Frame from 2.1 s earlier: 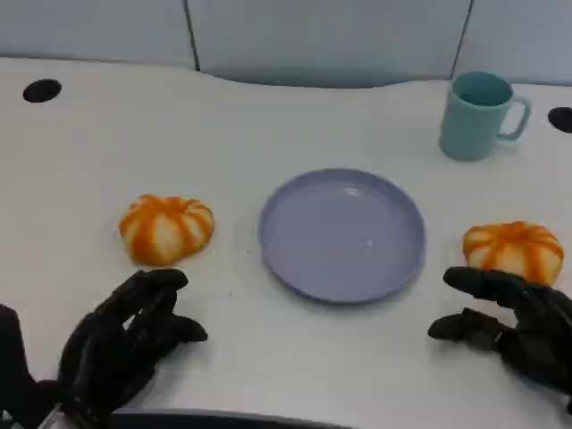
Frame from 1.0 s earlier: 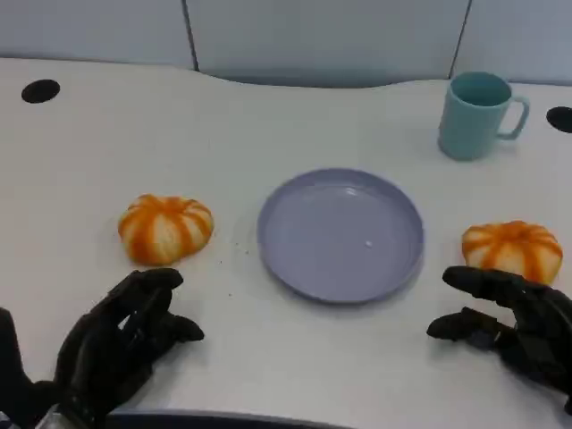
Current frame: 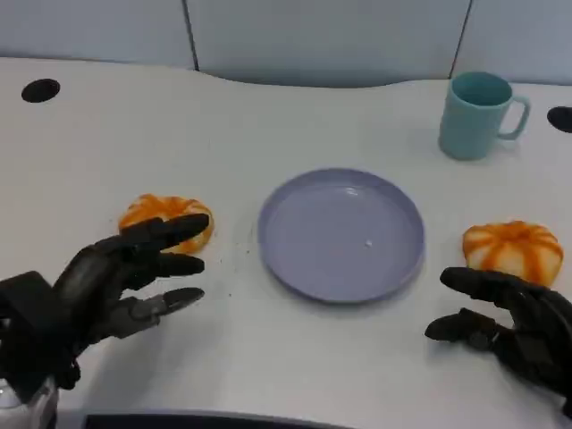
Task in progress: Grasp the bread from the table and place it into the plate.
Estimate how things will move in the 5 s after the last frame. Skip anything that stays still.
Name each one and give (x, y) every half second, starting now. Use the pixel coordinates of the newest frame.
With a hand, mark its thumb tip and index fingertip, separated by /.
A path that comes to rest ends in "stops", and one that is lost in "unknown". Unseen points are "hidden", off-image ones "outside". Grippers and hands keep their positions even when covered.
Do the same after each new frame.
orange striped bread roll: (166, 230) (166, 230) (166, 230) (166, 230) (166, 230) (167, 230) (169, 232) (172, 234) (173, 236) stops
left robot hand: (201, 293)/(206, 220) (202, 284)/(208, 200) (197, 286)/(213, 199) (185, 252)/(208, 163) (173, 237)/(190, 164) (167, 235)/(179, 175) (169, 244)/(184, 187) (172, 254)/(188, 200) (173, 259)/(190, 209) (175, 263)/(192, 216) (174, 262)/(190, 216)
right robot hand: (427, 332)/(442, 276) (426, 333)/(442, 276) (424, 333)/(439, 276) (424, 333)/(439, 276) (423, 333)/(438, 276) (423, 334)/(438, 276) (425, 336)/(439, 278) (428, 339)/(441, 280) (429, 341)/(442, 282) stops

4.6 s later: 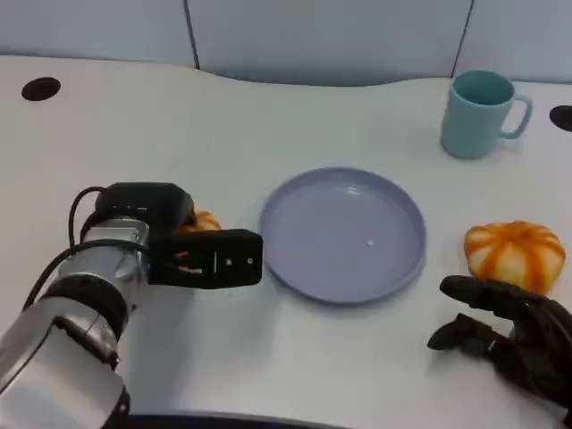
orange striped bread roll: (175, 240) (174, 238) (173, 235) (174, 205) (193, 166) (229, 159) (275, 169) (308, 181) (320, 194) (330, 210) (324, 232)
left robot hand: (175, 264)/(192, 217) (174, 261)/(189, 216) (173, 258)/(187, 214) (173, 230)/(186, 188) (191, 192)/(201, 153) (225, 186)/(237, 148) (268, 196)/(284, 159) (298, 207)/(317, 171) (309, 221)/(330, 184) (317, 235)/(340, 198) (318, 244)/(354, 195)

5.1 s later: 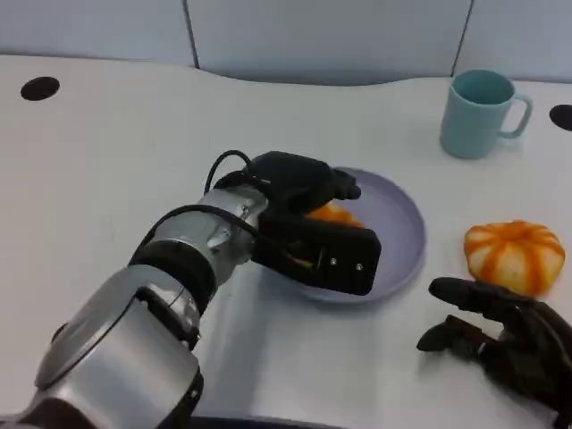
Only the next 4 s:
left robot hand: (318, 246)/(357, 193) (324, 240)/(359, 189) (324, 216)/(344, 154) (317, 199)/(322, 129) (282, 212)/(274, 147) (247, 225)/(226, 164) (230, 268)/(208, 208) (217, 312)/(195, 252) (213, 339)/(191, 278)

